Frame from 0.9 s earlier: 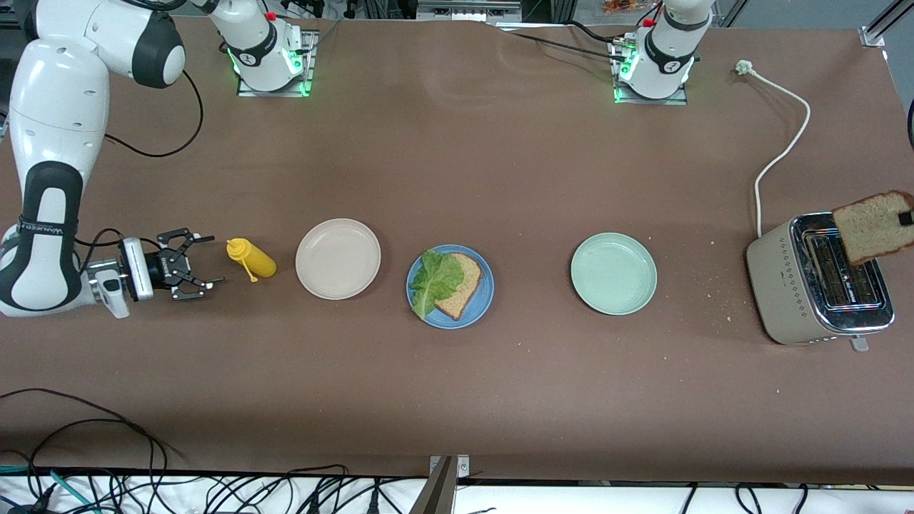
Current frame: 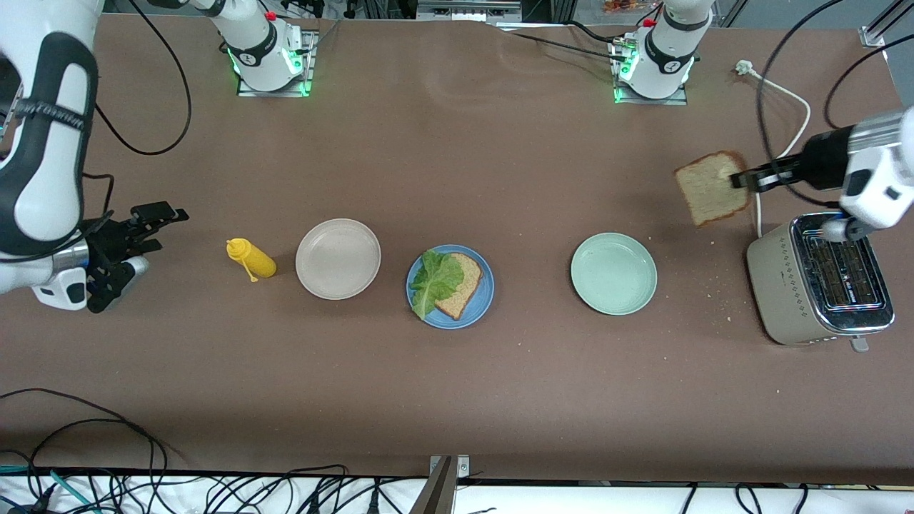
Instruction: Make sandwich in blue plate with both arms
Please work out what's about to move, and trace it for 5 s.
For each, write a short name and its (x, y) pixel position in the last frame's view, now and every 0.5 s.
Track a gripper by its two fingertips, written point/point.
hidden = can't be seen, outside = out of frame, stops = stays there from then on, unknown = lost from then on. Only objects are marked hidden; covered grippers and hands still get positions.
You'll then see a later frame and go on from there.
slice of brown bread: (711, 188) (585, 228) (485, 245) (452, 250) (444, 265) (436, 277) (434, 277) (434, 279) (435, 280) (439, 276) (444, 276)
robot's left gripper: (730, 180)/(733, 179) (600, 216)/(603, 214) (498, 230)/(500, 228) (461, 236)/(463, 234) (451, 251)/(453, 250) (443, 261)/(445, 259) (440, 261)/(442, 260) (442, 263)/(444, 262) (442, 265)/(448, 261) (441, 266)/(458, 252) (456, 273)/(478, 255)
robot's right gripper: (159, 242)/(184, 214) (114, 235)/(161, 215) (118, 214)/(170, 211) (111, 177)/(162, 175) (118, 182)/(168, 180) stops

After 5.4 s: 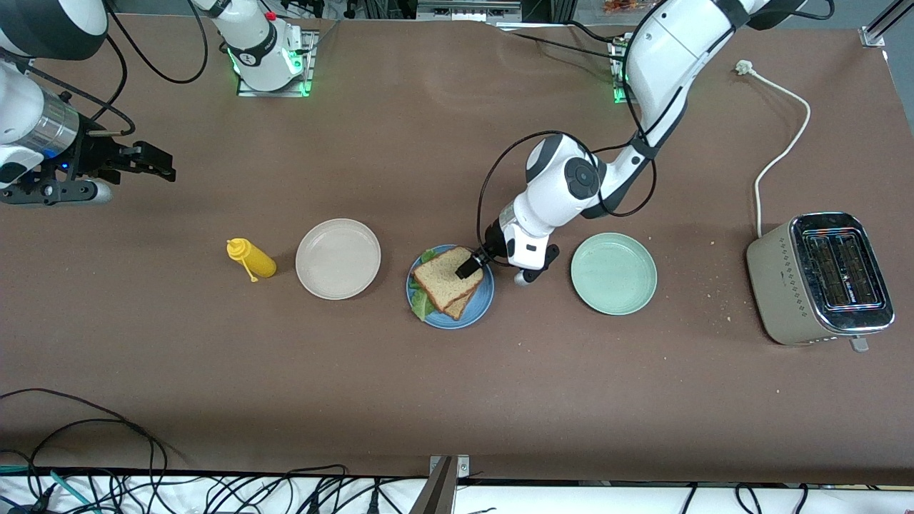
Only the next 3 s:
robot's left gripper: (458, 274)/(481, 254) (514, 271)/(541, 245) (646, 238)/(685, 217) (735, 225)/(782, 214) (739, 223)/(787, 214) (742, 223)/(790, 213) (750, 210)/(799, 202)

